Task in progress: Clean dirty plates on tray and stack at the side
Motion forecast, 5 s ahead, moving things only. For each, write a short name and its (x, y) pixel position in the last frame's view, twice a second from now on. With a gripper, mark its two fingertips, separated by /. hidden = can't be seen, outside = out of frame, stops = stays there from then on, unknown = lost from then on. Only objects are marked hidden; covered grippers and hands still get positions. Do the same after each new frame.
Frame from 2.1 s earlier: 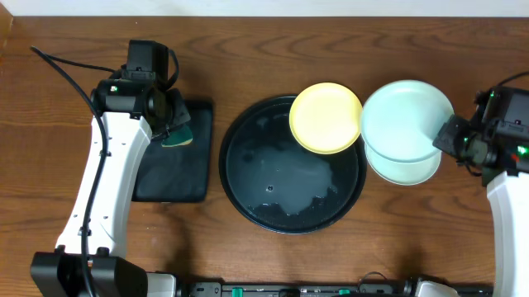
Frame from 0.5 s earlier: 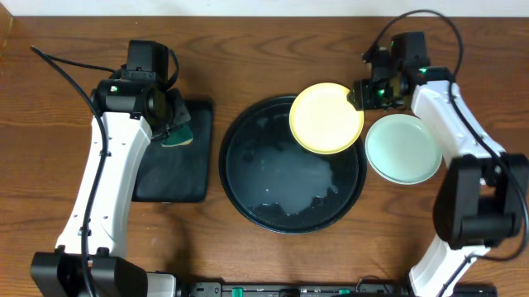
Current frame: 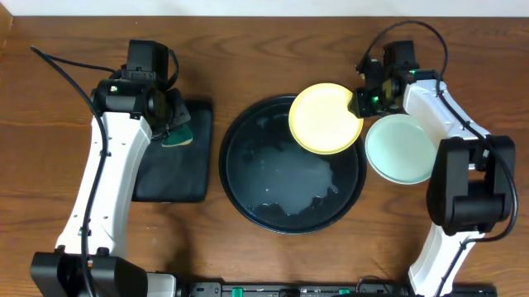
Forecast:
yellow plate: (326, 118) (322, 120) (305, 133) (288, 145) (283, 145) (283, 145) (283, 147) (281, 149) stops
green and yellow sponge: (175, 130) (175, 130) (196, 127) (217, 124) (252, 135) (267, 142) (293, 158) (280, 149) (280, 153) (277, 144) (267, 147)
robot's left gripper: (168, 119)/(170, 118) (168, 119)/(170, 118) (169, 122)/(172, 121) (206, 114)/(208, 114) (250, 129)/(252, 128) (264, 138)/(266, 138) (297, 158)/(299, 158) (276, 130)/(278, 130) (273, 149)/(275, 149) (282, 143)/(284, 144) (257, 145)/(259, 145)
robot's right gripper: (351, 108)/(359, 107) (354, 113)/(354, 113) (332, 132)/(332, 132) (320, 140)/(320, 140) (316, 142)/(316, 142) (316, 142)/(316, 142) (315, 141)/(315, 141) (315, 142)/(315, 142) (312, 143)/(312, 143) stops

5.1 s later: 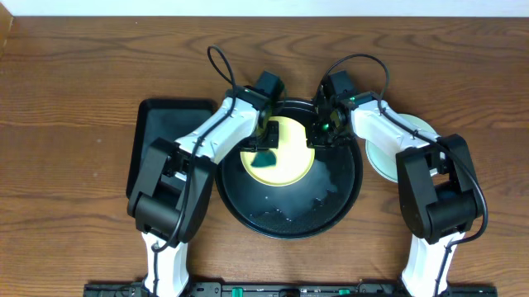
yellow plate: (278, 151) (278, 151) (280, 150) (282, 149) (288, 143) (300, 129) (312, 114) (301, 126) (309, 133) (354, 123) (399, 138)
green and yellow sponge: (264, 148) (285, 141) (247, 134) (208, 126) (183, 122) (177, 122) (171, 121) stops
robot's left gripper: (262, 149)/(263, 149) (287, 138)/(289, 138) (254, 142)/(256, 142) (216, 116)/(218, 116) (163, 113)/(165, 112) stops
robot's right gripper: (310, 144)/(310, 144) (310, 145)/(310, 145) (310, 145)/(310, 145) (310, 146)/(310, 146) (323, 133)/(323, 133) (336, 109)/(336, 109) (338, 106)/(338, 106) (332, 108)/(332, 108) (324, 128)/(324, 128) (385, 123)/(385, 123) (445, 151)/(445, 151)

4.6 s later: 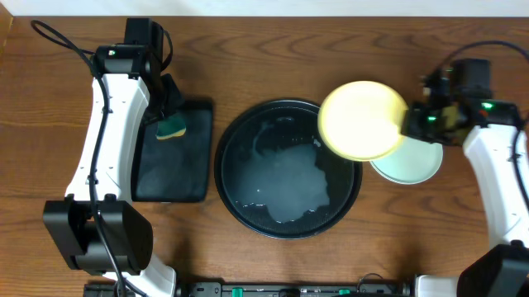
yellow plate: (364, 120) (407, 143) (403, 148) stops
green and yellow sponge: (170, 121) (170, 121) (170, 121) (169, 135) (173, 149) stops
robot's left gripper: (161, 112)/(163, 111) (161, 111)/(163, 110) (161, 112)/(163, 111) (164, 126)/(166, 125) (171, 147)/(176, 146) (151, 134)/(180, 131) (133, 113)/(167, 109) stops
robot's right gripper: (406, 125)/(406, 125) (445, 154)/(445, 154) (433, 156)/(449, 166) (401, 125)/(439, 136) (395, 128)/(434, 138) (396, 126)/(435, 136) (415, 110)/(462, 116) (430, 133)/(484, 136) (421, 124)/(478, 119) (392, 166)/(439, 159) (386, 172)/(431, 166)

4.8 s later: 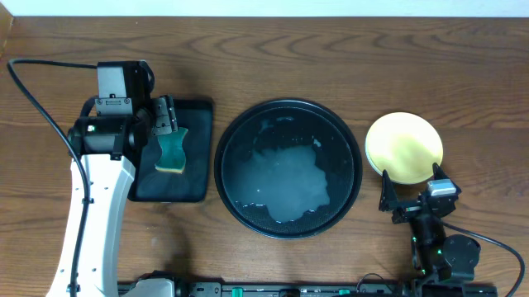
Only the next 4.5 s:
robot's left gripper: (133, 113)/(168, 109) (133, 113)/(168, 109) (133, 113)/(168, 109) (118, 116)/(156, 110) (132, 169)/(164, 163) (133, 173)/(165, 167) stops

